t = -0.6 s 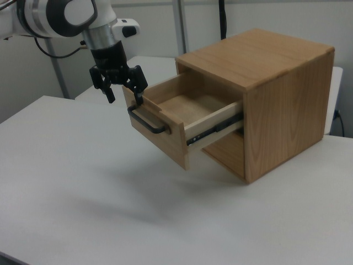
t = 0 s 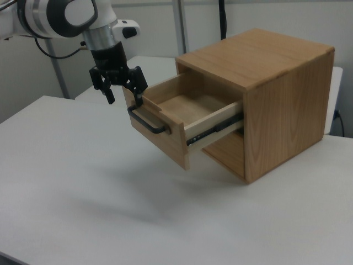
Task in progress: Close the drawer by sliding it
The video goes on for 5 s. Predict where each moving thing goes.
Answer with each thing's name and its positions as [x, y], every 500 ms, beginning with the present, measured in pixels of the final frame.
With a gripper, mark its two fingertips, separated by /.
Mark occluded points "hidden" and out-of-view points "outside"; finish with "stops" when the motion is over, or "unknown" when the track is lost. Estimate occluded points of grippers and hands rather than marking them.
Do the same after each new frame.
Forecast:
wooden drawer with black handle: [181, 114] [181, 114] [181, 114] [190, 111] [203, 105] [217, 99] [225, 95] [233, 91] [238, 88] stops
gripper: [141, 105]/[115, 103] [137, 111]/[110, 109] [130, 122]/[111, 120] [127, 132]/[127, 132] [144, 131]/[144, 131] [176, 119]/[176, 119] [209, 110]/[209, 110] [215, 108]/[215, 108] [182, 121]/[181, 121] [139, 103]/[130, 100] [114, 102]/[92, 98]

